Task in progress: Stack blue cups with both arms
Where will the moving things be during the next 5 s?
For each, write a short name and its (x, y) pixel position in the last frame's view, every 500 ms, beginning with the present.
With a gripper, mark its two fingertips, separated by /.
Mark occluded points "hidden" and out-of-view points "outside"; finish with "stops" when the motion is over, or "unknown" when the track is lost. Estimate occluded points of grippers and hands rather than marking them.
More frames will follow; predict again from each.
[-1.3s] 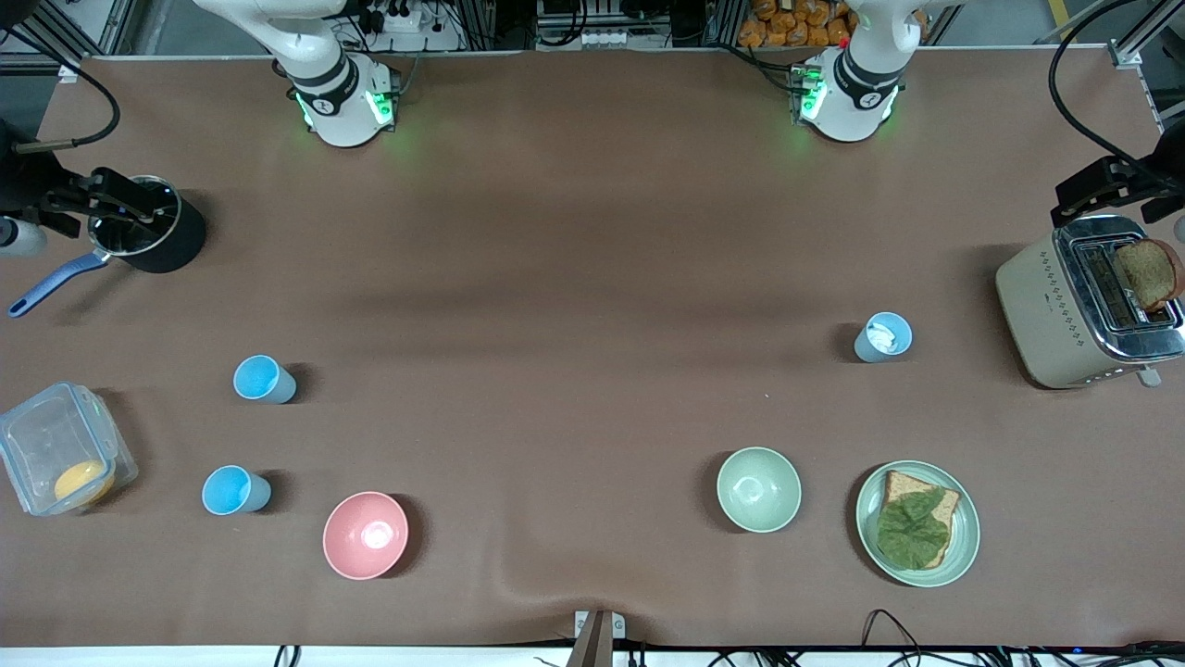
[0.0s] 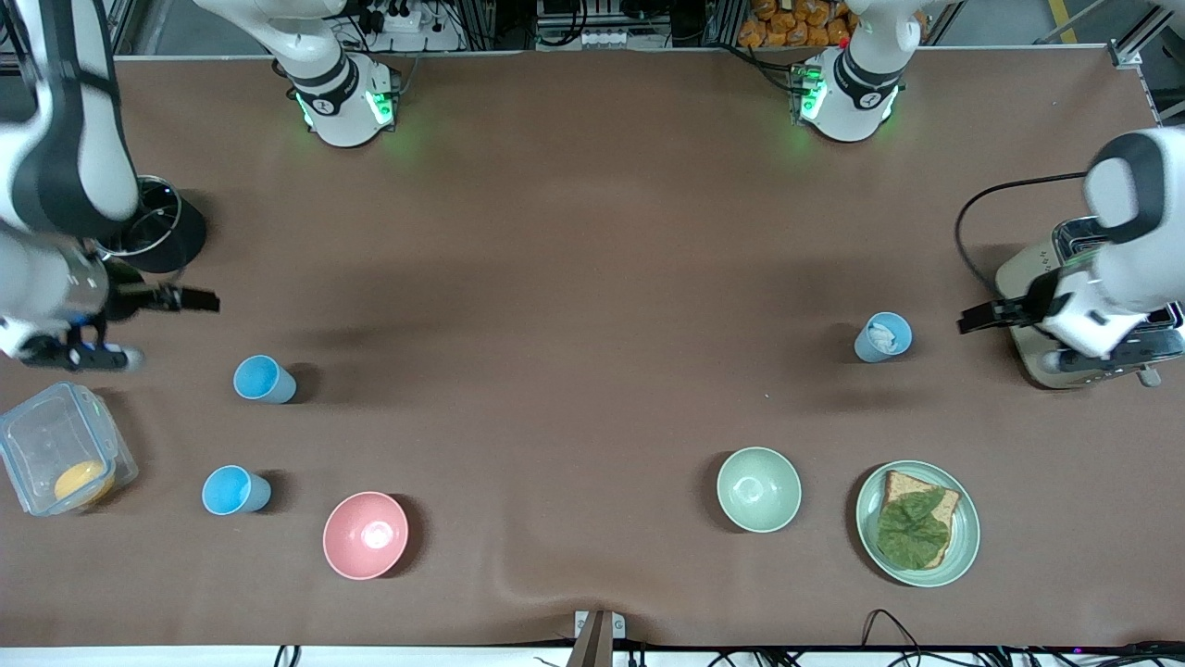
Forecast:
blue cup: (265, 380) (265, 380) (265, 380) (268, 379) (271, 377) (274, 376) (314, 339) (374, 294) (418, 265) (407, 282) (453, 300)
blue cup with white contents: (883, 337) (883, 337) (883, 337) (827, 334) (770, 330) (713, 326) (686, 324) (665, 320) stops
robot's left gripper: (962, 329)/(1015, 322) (915, 333)/(962, 328) (897, 343)/(929, 339) (899, 343)/(902, 343) (855, 347)/(857, 346) (731, 327)/(733, 326) (686, 322)/(687, 321) (682, 319)/(684, 319) (675, 313)/(677, 313) (667, 317)/(675, 314) (666, 328)/(709, 312)
robot's right gripper: (157, 304)/(216, 307) (191, 353)/(243, 359) (210, 365)/(259, 370) (223, 365)/(269, 369) (247, 368)/(257, 369) (252, 371)/(254, 371) (276, 345)/(278, 345) (367, 286)/(369, 286) (399, 254)/(402, 255) (373, 275)/(375, 275) (432, 289)/(434, 290)

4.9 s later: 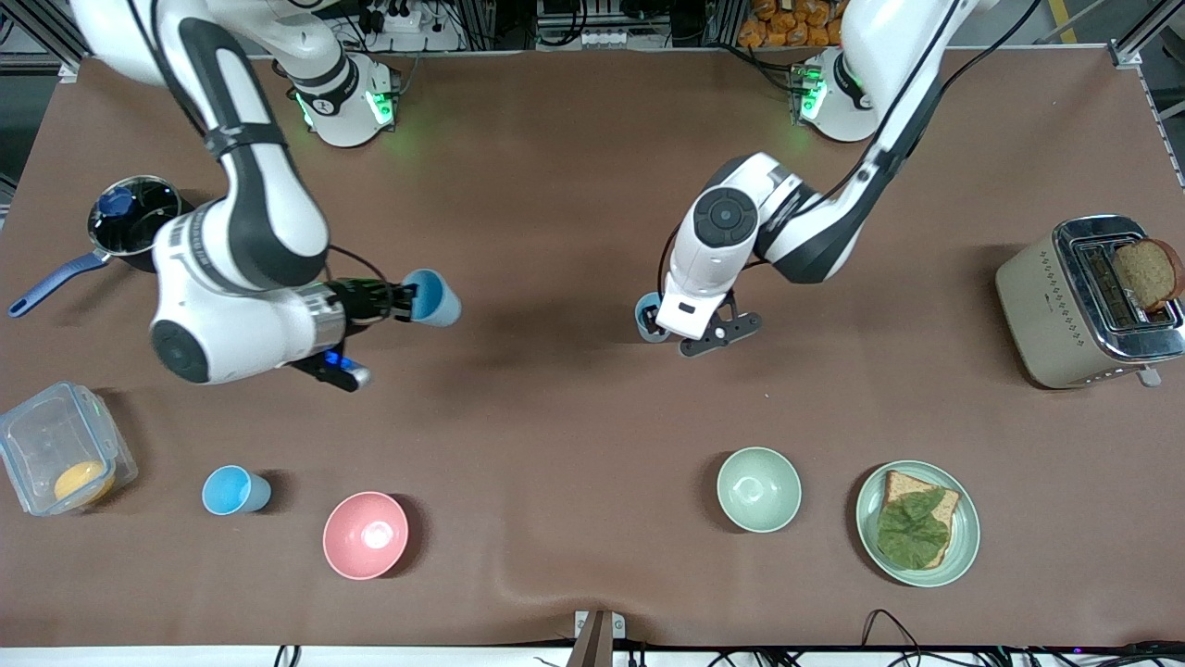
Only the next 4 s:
blue cup: (431, 298) (531, 306) (632, 297) (655, 302) (658, 308) stops
robot's left gripper: (662, 329)/(696, 316) (741, 333)/(801, 316) (860, 346)/(920, 321) (944, 300)/(1013, 279) (995, 274)/(1073, 265) (1009, 248)/(1086, 239) (1019, 236)/(1098, 227) stops
robot's right gripper: (413, 287)/(415, 288) (513, 293)/(515, 294) (616, 281)/(618, 282) (640, 285)/(641, 286) (641, 292)/(647, 296) (543, 310)/(584, 333) (319, 371)/(375, 384) (182, 302)/(247, 303) (152, 256)/(220, 254)

